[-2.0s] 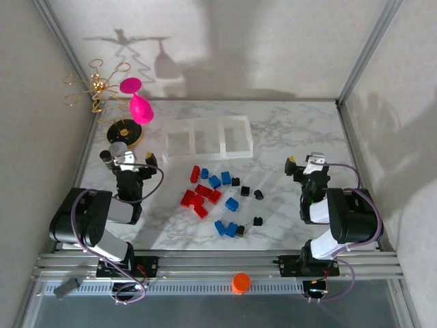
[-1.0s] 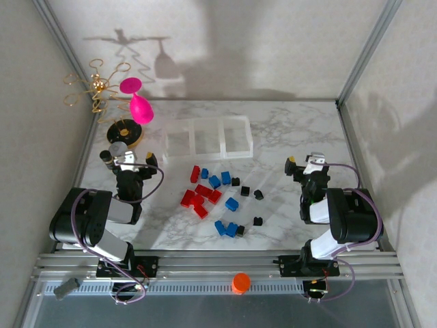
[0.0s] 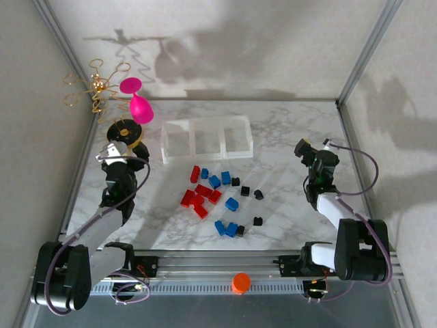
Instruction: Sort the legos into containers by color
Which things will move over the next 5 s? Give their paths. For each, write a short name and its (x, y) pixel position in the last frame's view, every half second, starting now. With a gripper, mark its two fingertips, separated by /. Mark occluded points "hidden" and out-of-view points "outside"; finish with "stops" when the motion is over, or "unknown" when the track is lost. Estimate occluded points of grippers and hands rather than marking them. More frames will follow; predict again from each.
red lego brick: (195, 174) (195, 174) (195, 174) (195, 174) hidden hidden (192, 163) hidden hidden hidden hidden
robot's left gripper: (114, 154)/(136, 143) (140, 161)/(159, 151) (168, 175)/(186, 171) (183, 177)/(197, 176) (189, 177)/(199, 177) (192, 176)/(197, 177) (189, 171)/(194, 171) (180, 149)/(185, 148) (178, 139)/(182, 138) (175, 138)/(183, 136) (170, 143)/(180, 140)
robot's right gripper: (306, 142)/(326, 153) (280, 149)/(300, 158) (243, 168)/(263, 170) (231, 174)/(251, 174) (229, 175)/(248, 175) (228, 174)/(248, 174) (226, 168)/(245, 167) (220, 159)/(239, 159) (218, 158)/(238, 158) (219, 156)/(239, 155) (220, 161)/(240, 159)

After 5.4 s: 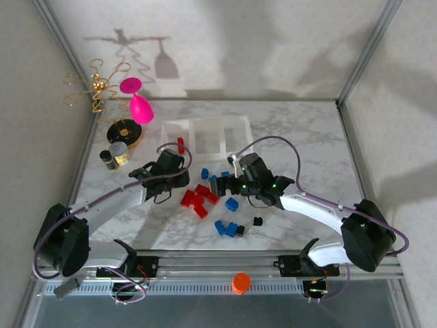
red lego brick: (197, 201) (197, 201) (198, 200) (200, 198) (201, 193) stops
robot's left gripper: (172, 177)/(184, 175) (175, 202)/(188, 201) (177, 206)/(191, 206) (180, 197)/(192, 197) (182, 193)/(189, 194) (172, 158)/(179, 156) (173, 137)/(179, 135) (170, 133)/(181, 131) (174, 139)/(185, 137) (185, 172)/(198, 172) (190, 188)/(206, 188)
robot's right gripper: (212, 184)/(232, 179) (212, 193)/(232, 188) (212, 193)/(232, 189) (213, 192)/(233, 188) (214, 191)/(234, 187) (209, 180)/(230, 176) (211, 171)/(232, 168) (214, 167)/(235, 166) (215, 170)/(236, 167) (218, 189)/(238, 185) (221, 192)/(241, 190)

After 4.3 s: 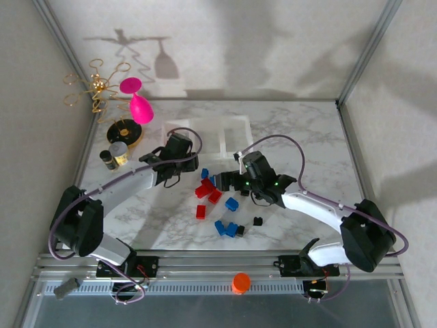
red lego brick: (201, 191) (201, 191) (201, 191) hidden hidden hidden (183, 142) hidden (179, 135) stops
robot's left gripper: (181, 161)/(193, 159) (189, 183)/(203, 183) (192, 189)/(208, 188) (192, 190)/(205, 187) (192, 190)/(202, 188) (184, 183)/(195, 181) (169, 138)/(179, 134) (173, 130)/(185, 126) (168, 133)/(182, 128) (185, 167)/(200, 164) (198, 189)/(213, 189)
robot's right gripper: (218, 179)/(238, 176) (220, 194)/(240, 191) (221, 191)/(242, 189) (221, 191)/(242, 189) (221, 191)/(241, 189) (219, 188)/(239, 186) (208, 175)/(228, 173) (211, 171)/(230, 170) (215, 170)/(234, 169) (220, 189)/(238, 187) (227, 192)/(245, 193)

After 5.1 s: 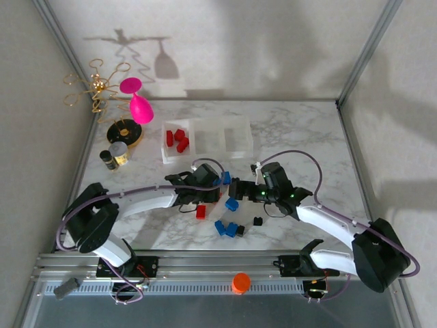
red lego brick: (214, 197) hidden hidden hidden hidden hidden hidden (176, 143) hidden (176, 143) (176, 143)
robot's left gripper: (201, 192)/(215, 193) (210, 196)/(223, 198) (210, 194)/(221, 197) (212, 196)/(220, 198) (211, 187)/(218, 188) (186, 150)/(193, 149) (175, 138)/(182, 137) (171, 136)/(182, 133) (171, 144)/(183, 141) (185, 179)/(199, 176) (199, 190)/(214, 188)
robot's right gripper: (229, 190)/(247, 192) (236, 188)/(253, 191) (236, 187)/(254, 191) (236, 188)/(253, 191) (235, 185)/(252, 187) (221, 173)/(237, 175) (219, 172)/(235, 173) (217, 167)/(233, 169) (222, 171)/(239, 172) (230, 187)/(247, 189) (236, 183)/(252, 187)

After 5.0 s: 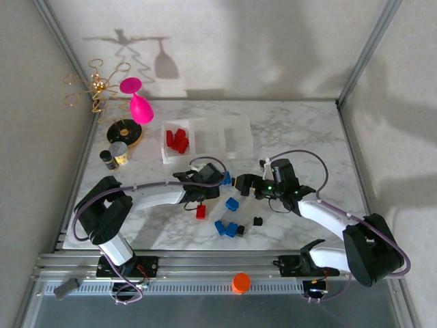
robot's left gripper: (198, 190)/(213, 188) (203, 188)/(220, 187) (202, 186)/(215, 185) (201, 187)/(209, 186) (194, 184)/(202, 184) (195, 186)/(202, 185) (194, 190)/(204, 190) (192, 192)/(202, 192) (190, 192)/(197, 192) (175, 156)/(182, 155) (170, 140)/(179, 138)
robot's right gripper: (236, 183)/(252, 187) (238, 179)/(254, 184) (239, 179)/(255, 184) (238, 180)/(254, 185) (236, 179)/(251, 181) (234, 178)/(250, 180) (234, 178)/(250, 180) (234, 178)/(250, 180) (234, 178)/(249, 180) (226, 172)/(241, 173) (225, 167)/(241, 168)

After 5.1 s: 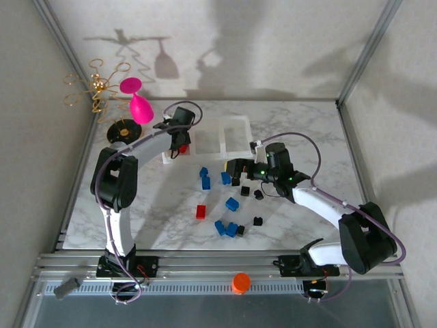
red lego brick: (201, 212) (201, 212) (201, 212) hidden hidden hidden hidden hidden hidden (178, 136) (178, 136)
robot's left gripper: (170, 139)/(180, 137) (170, 142)/(181, 140) (186, 193)/(200, 192) (192, 210)/(207, 210) (196, 210)/(203, 210) (192, 187)/(200, 187) (173, 142)/(180, 140) (173, 133)/(182, 131) (170, 132)/(182, 129) (185, 168)/(199, 166) (195, 182)/(211, 180)
robot's right gripper: (226, 166)/(241, 167) (225, 169)/(242, 169) (226, 188)/(243, 187) (228, 190)/(246, 188) (228, 190)/(247, 189) (225, 186)/(242, 184) (221, 173)/(238, 172) (222, 172)/(239, 171) (222, 168)/(240, 168) (229, 179)/(247, 180) (235, 176)/(252, 179)

